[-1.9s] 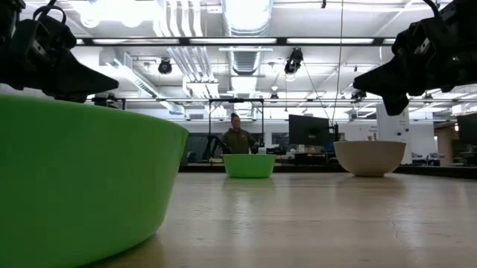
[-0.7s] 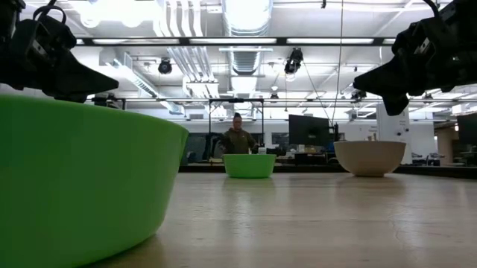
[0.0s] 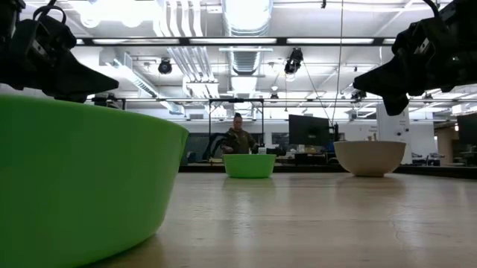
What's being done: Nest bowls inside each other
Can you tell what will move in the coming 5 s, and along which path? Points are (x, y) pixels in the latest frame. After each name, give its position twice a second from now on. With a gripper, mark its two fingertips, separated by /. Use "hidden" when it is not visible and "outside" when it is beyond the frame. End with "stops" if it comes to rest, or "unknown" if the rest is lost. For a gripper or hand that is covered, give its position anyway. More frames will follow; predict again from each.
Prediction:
robot's left gripper: (116, 100)/(116, 100) (116, 100)/(116, 100) (116, 100)/(116, 100) (116, 100)/(116, 100) (116, 100)/(116, 100) (116, 100)/(116, 100) (116, 100)/(116, 100) (116, 100)/(116, 100) (116, 100)/(116, 100) (117, 98)/(116, 98) (119, 82)/(119, 82)

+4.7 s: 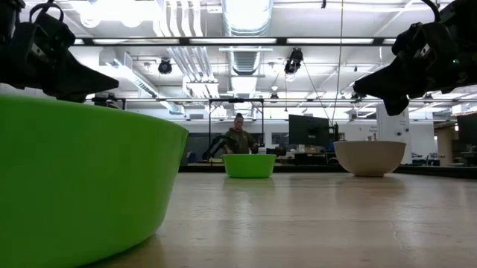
robot's left gripper: (117, 98)/(117, 97) (114, 80)/(114, 80) (118, 56)/(118, 56) (114, 57)/(114, 57) (125, 72)/(124, 72) (115, 86)/(115, 85) (112, 97)/(111, 96) (155, 91)/(155, 91) (191, 95)/(191, 94) (215, 99)/(215, 99) (224, 114)/(224, 114)

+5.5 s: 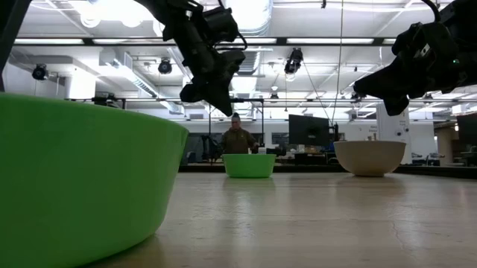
robot's left gripper: (230, 115)/(230, 115) (227, 121)/(227, 121) (233, 118)/(233, 118) (230, 134)/(232, 132) (222, 138)/(232, 131) (209, 142)/(227, 133) (215, 145)/(234, 135) (245, 141)/(265, 130) (262, 138)/(282, 127) (238, 146)/(258, 138) (245, 127)/(263, 119)

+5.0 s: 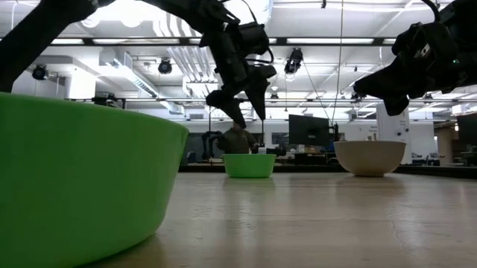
robot's left gripper: (245, 127)/(263, 119) (225, 135)/(243, 125) (215, 144)/(235, 136) (218, 151)/(237, 143) (214, 163)/(234, 154) (216, 163)/(237, 154) (219, 165)/(237, 156) (224, 163)/(235, 157) (228, 161)/(231, 159) stops

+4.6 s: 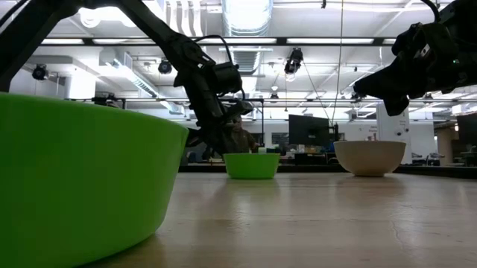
green plastic bowl: (251, 165) (252, 162) (253, 157) (252, 148) (246, 127) (244, 125) (243, 123) (240, 126) stops
robot's left gripper: (229, 160)/(230, 159) (229, 160)/(230, 159) (232, 157)/(233, 156) (231, 151)/(232, 151) (230, 122)/(230, 122) (227, 118)/(227, 118) (225, 116)/(225, 116) (219, 118)/(219, 118) stops
robot's right gripper: (354, 86)/(353, 89) (354, 86)/(353, 89) (354, 86)/(353, 89) (354, 86)/(353, 89) (354, 86)/(353, 89) (354, 86)/(353, 89) (354, 87)/(353, 88) (352, 67)/(351, 70) (349, 57)/(348, 62) (313, 63)/(315, 67) (290, 70)/(293, 73)

